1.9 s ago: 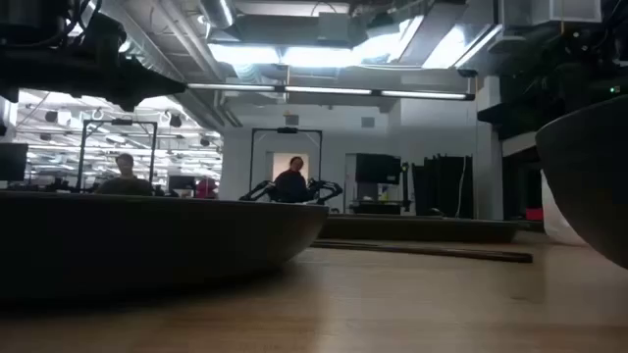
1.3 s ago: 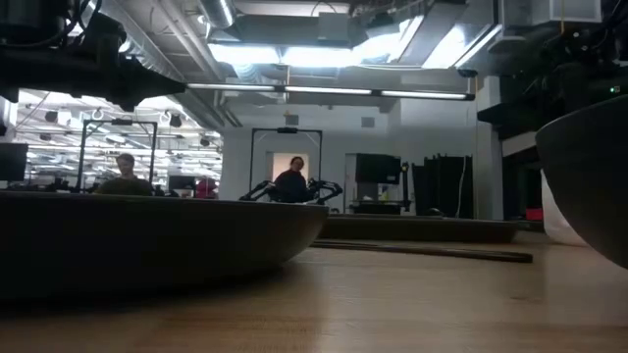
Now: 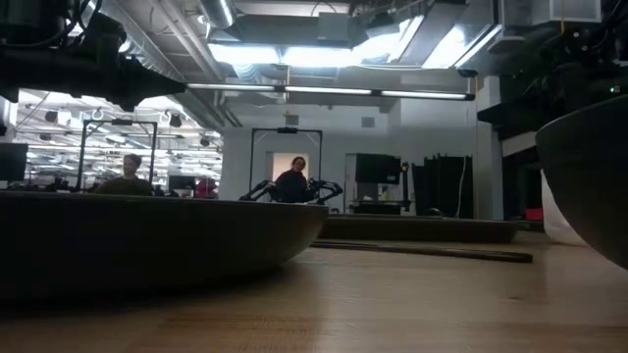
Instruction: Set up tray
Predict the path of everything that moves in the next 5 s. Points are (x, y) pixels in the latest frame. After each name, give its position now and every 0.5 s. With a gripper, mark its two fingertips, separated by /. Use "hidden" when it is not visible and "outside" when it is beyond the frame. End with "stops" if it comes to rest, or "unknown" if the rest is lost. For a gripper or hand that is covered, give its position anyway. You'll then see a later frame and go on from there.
robot's left gripper: (185, 90)/(185, 90) (185, 90)/(185, 90) (185, 90)/(185, 90) (185, 90)/(185, 90) (185, 90)/(185, 90) (185, 90)/(185, 90) (185, 89)/(185, 89) (179, 72)/(179, 72) (179, 71)/(179, 71) (179, 71)/(179, 71) (183, 76)/(182, 76)
robot's right gripper: (478, 116)/(477, 117) (478, 116)/(477, 117) (478, 116)/(477, 117) (478, 116)/(477, 117) (478, 116)/(477, 117) (478, 116)/(477, 116) (477, 83)/(477, 84) (478, 95)/(478, 96) (495, 107)/(495, 108) (526, 117)/(526, 118) (584, 140)/(584, 141)

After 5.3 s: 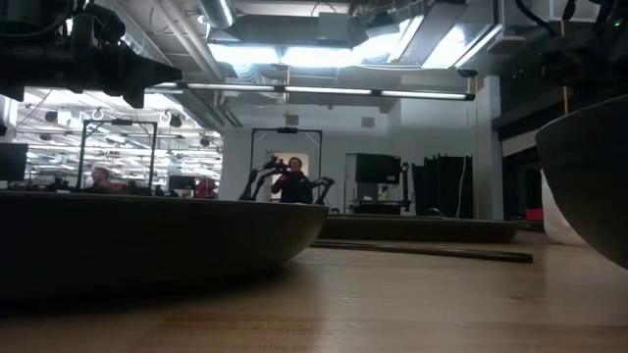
white mug: (581, 200) (581, 200) (581, 200) (581, 200) (581, 200) (581, 200) (581, 200) (577, 201) (569, 198) (553, 169) (501, 138)
robot's right gripper: (584, 142)/(585, 143) (592, 158)/(593, 158) (593, 165)/(594, 165) (589, 165)/(590, 165) (587, 165)/(591, 165) (582, 165)/(592, 165) (587, 177)/(597, 175) (594, 182)/(603, 180) (607, 179)/(608, 179) (586, 135)/(587, 135) (519, 111)/(520, 111)

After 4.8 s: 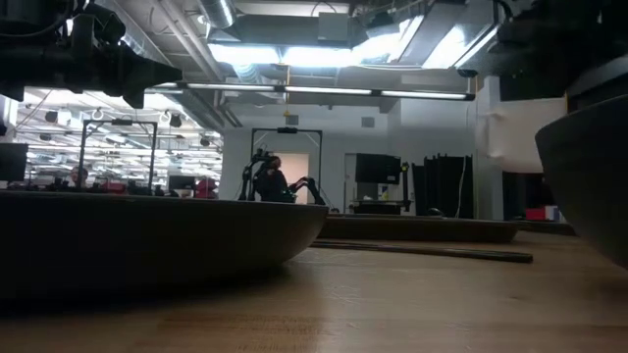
white mug: (523, 135) (468, 142) (422, 141) (381, 134) (356, 128) (350, 125) (349, 124) stops
robot's left gripper: (183, 76)/(182, 76) (183, 79)/(182, 76) (196, 96)/(194, 90) (242, 76)/(242, 73) (287, 91)/(290, 92) (318, 93)/(323, 97) (316, 95)/(323, 99) (315, 99)/(322, 103) (316, 103)/(323, 108) (318, 98)/(324, 105) (318, 95)/(324, 101)
robot's right gripper: (544, 109)/(545, 109) (484, 116)/(485, 116) (424, 137)/(425, 137) (393, 124)/(394, 124) (376, 117)/(377, 118) (371, 113)/(372, 114) stops

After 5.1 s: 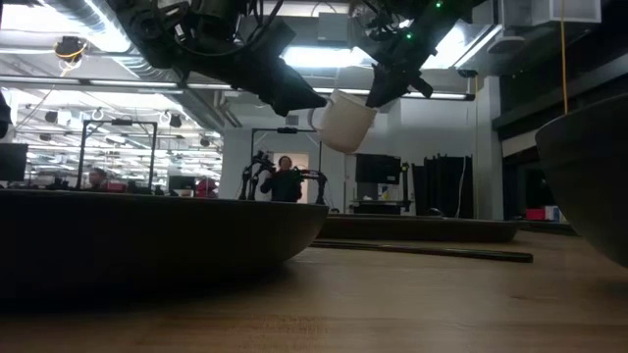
white mug: (345, 122) (342, 120) (342, 120) (342, 119) (341, 117) (340, 115) (337, 110) (325, 118) (311, 134) (289, 142) (281, 140)
robot's left gripper: (318, 95)/(324, 101) (320, 94)/(325, 98) (319, 98)/(322, 101) (320, 99)/(321, 101) (320, 99)/(321, 101) (319, 96)/(320, 97) (309, 91)/(310, 91) (299, 97)/(299, 96) (286, 115)/(287, 114) (262, 125)/(262, 124) (252, 123)/(252, 123)
robot's right gripper: (368, 110)/(368, 110) (365, 107)/(366, 108) (365, 107)/(366, 108) (365, 108)/(366, 108) (364, 106)/(367, 108) (361, 80)/(364, 82) (377, 92)/(377, 92) (410, 127)/(410, 127) (428, 166)/(428, 166) (430, 169)/(430, 169) (423, 152)/(423, 153)

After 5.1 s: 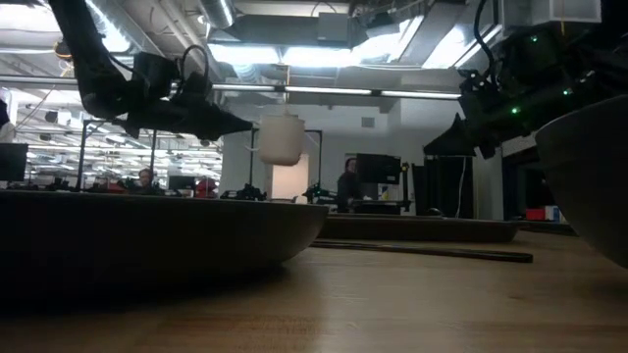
white mug: (280, 140) (287, 172) (281, 180) (281, 191) (280, 195) (280, 197) stops
robot's left gripper: (253, 127)/(252, 126) (263, 157)/(263, 157) (257, 162)/(257, 161) (257, 175)/(257, 174) (256, 175)/(257, 174) (255, 182)/(256, 181) (260, 182)/(260, 181) (259, 186)/(260, 184) stops
robot's right gripper: (422, 150)/(422, 151) (417, 135)/(418, 135) stops

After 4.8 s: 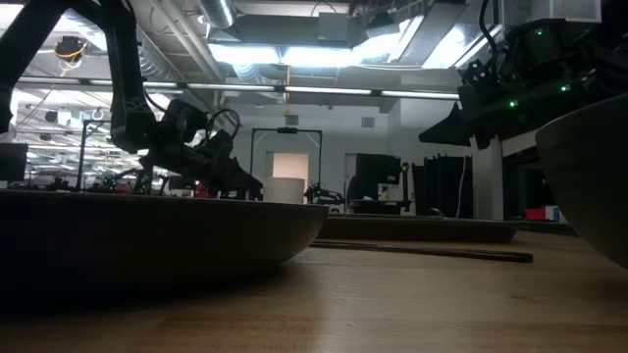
dark gray plate: (132, 243) (132, 243) (132, 243) (132, 243) (132, 243) (132, 243) (132, 243) (132, 243) (132, 243) (132, 243) (120, 239)
robot's left gripper: (260, 188)/(262, 185) (260, 176)/(264, 172) (255, 109)/(255, 103) (253, 76)/(252, 74) (261, 75)/(261, 75) (251, 46)/(251, 46) (181, 100)/(181, 100) (88, 172)/(88, 172) (93, 171)/(93, 166) (68, 197)/(68, 189) (45, 227)/(42, 222)
robot's right gripper: (418, 138)/(419, 139) (418, 138)/(419, 139) (418, 138)/(419, 139) (418, 137)/(418, 138) (418, 141)/(418, 142) (406, 115)/(406, 115) (414, 92)/(414, 92) (414, 93)/(414, 93) (417, 97)/(417, 97) stops

